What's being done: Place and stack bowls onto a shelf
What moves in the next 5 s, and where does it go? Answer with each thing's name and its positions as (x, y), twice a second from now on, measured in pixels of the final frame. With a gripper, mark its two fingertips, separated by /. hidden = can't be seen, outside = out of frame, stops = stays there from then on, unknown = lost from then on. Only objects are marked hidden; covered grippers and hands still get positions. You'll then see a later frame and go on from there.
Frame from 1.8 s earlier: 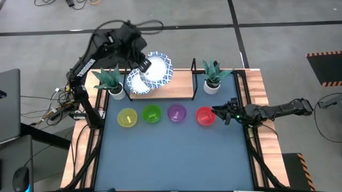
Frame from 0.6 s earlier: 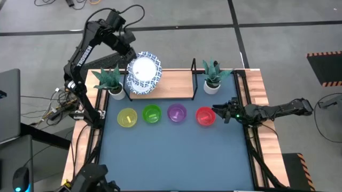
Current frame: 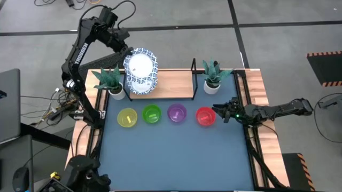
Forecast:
blue and white patterned bowl: (141, 65) (140, 70) (140, 71) (140, 71) (140, 71) (140, 72) (141, 74) (141, 75) (142, 77) stops
robot's left gripper: (133, 54)/(133, 54) (133, 58)/(133, 58) (133, 59)/(133, 59) (133, 59)/(133, 59) (133, 59)/(133, 59) (132, 62)/(132, 62) (132, 62)/(132, 62) (136, 64)/(136, 64) (138, 66)/(138, 66) stops

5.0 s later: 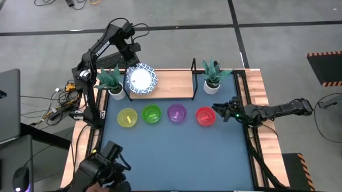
robot's left gripper: (136, 66)/(137, 67) (137, 62)/(139, 65) (150, 50)/(151, 53) (166, 64)/(165, 67) (172, 85)/(171, 90) (161, 108)/(162, 115) (140, 119)/(143, 124) (130, 123)/(133, 127) (133, 126)/(133, 126) (144, 124)/(144, 124) (165, 98)/(165, 98)
robot's right gripper: (213, 107)/(214, 104) (213, 107)/(214, 104) (213, 106)/(214, 103) (215, 98)/(217, 95) (212, 96)/(217, 93) (211, 102)/(215, 99) stops

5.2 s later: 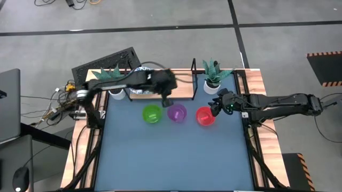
purple bowl: (177, 113) (177, 113) (177, 113) (177, 113) (177, 113) hidden hidden hidden hidden (170, 61) (172, 65)
robot's left gripper: (171, 91)/(171, 91) (178, 88)/(178, 88) (177, 87)/(177, 88) (176, 84)/(176, 91) (181, 111)/(178, 118) (175, 118)/(174, 125) (172, 121)/(172, 123) (173, 119)/(173, 119) (180, 85)/(180, 85) (177, 71)/(177, 71) (179, 76)/(179, 76)

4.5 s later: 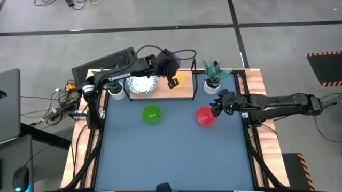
purple bowl: (170, 61) (172, 65) (173, 70) hidden hidden (174, 76) stops
robot's left gripper: (177, 71)/(177, 71) (179, 76)/(179, 76) (179, 79)/(179, 79) (178, 80)/(178, 80) (178, 80)/(178, 80) (178, 79)/(179, 82) (178, 80)/(179, 84) (181, 77)/(182, 82) (183, 102)/(183, 106) (165, 122)/(164, 126) (161, 119)/(161, 124)

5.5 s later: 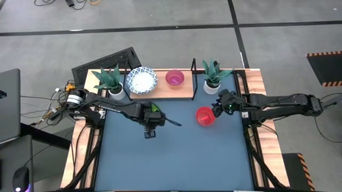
green bowl: (152, 114) (152, 114) (155, 109) (171, 83) (172, 67) (172, 70) (172, 73) (173, 75) stops
robot's left gripper: (153, 120)/(154, 125) (152, 123)/(152, 126) (158, 127)/(158, 127) (174, 92)/(174, 92) (177, 78)/(177, 78) (180, 82)/(180, 82) (177, 82)/(177, 82) (178, 82)/(178, 83) (179, 81)/(180, 86) (193, 105)/(191, 110) (200, 117)/(197, 122)

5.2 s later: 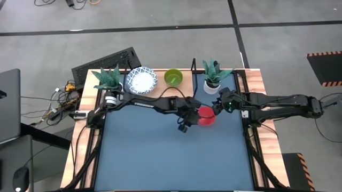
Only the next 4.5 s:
robot's left gripper: (201, 119)/(199, 123) (203, 121)/(201, 125) (198, 122)/(198, 122) (193, 124)/(193, 124) (189, 120)/(189, 120) (185, 93)/(185, 93) (175, 77)/(175, 77) (179, 80)/(179, 80) stops

